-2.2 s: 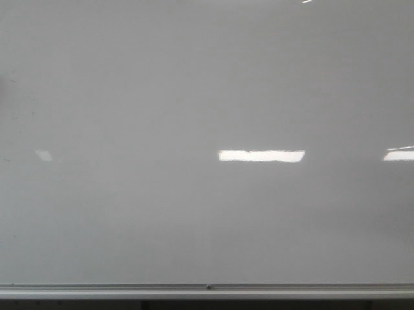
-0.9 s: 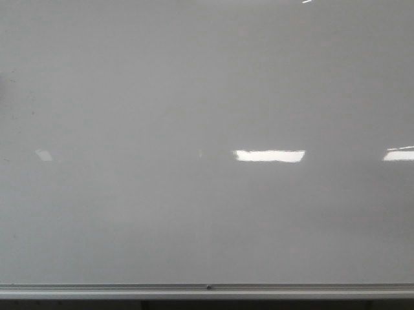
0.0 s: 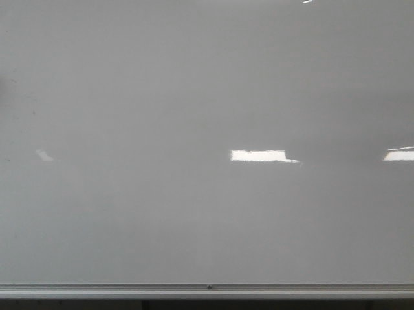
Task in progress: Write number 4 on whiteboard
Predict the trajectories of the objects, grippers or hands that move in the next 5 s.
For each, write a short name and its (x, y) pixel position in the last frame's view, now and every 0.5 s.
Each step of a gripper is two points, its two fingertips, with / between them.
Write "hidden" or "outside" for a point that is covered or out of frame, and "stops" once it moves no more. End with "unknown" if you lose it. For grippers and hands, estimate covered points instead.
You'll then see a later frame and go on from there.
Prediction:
black whiteboard marker wrapped with tape: hidden hidden hidden hidden hidden hidden hidden (59, 86) (111, 131) (137, 148) (161, 123)
robot's left gripper: outside outside outside outside outside outside outside (53, 100)/(59, 106) (96, 204)/(92, 217) (103, 199)/(97, 214) (137, 166)/(134, 179)
robot's right gripper: outside outside outside outside outside outside outside outside outside outside (258, 2)/(261, 29)

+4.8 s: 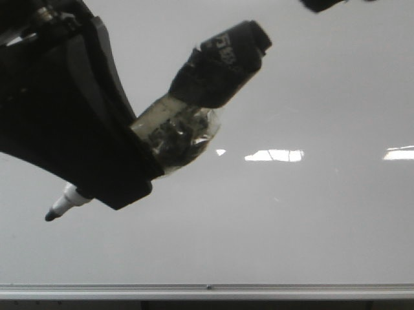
black whiteboard marker wrapped with tape: (159, 124) (164, 121) (168, 117) (206, 135) (288, 107) (383, 38) (349, 5) (323, 8) (308, 30) (362, 37) (365, 38)
robot's left gripper: (133, 171)/(129, 184) (137, 166)/(134, 179) (142, 160)/(140, 172) (156, 129)/(153, 178) (152, 94)/(153, 116) (152, 104)/(152, 104) stops
robot's right gripper: outside (199, 70)/(220, 71) (210, 80)/(216, 80) (222, 91)/(226, 89) (347, 75)/(353, 75) outside outside outside (317, 23)/(329, 25) (361, 23)/(373, 26) outside

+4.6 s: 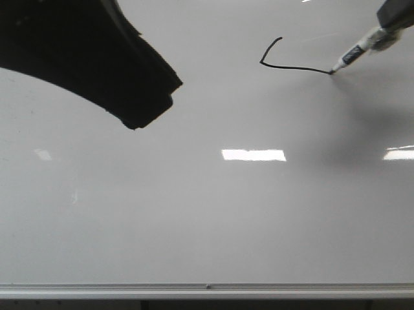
black whiteboard marker wrapped with tape: (375, 37) (362, 38) (349, 39) (336, 39) (293, 26) (250, 13) (208, 0) (187, 13) (116, 13) (0, 10) hidden
robot's left gripper: (151, 105)/(151, 105) (151, 105)/(151, 105) (150, 106)/(150, 106) (150, 106)/(150, 106) (153, 98)/(154, 107) (169, 53)/(183, 95) (186, 46)/(196, 61) (185, 57)/(189, 64) (103, 52)/(107, 57) outside outside
robot's right gripper: (386, 21)/(399, 24) outside outside (344, 20)/(356, 22) (328, 16)/(339, 19) outside outside outside outside outside outside

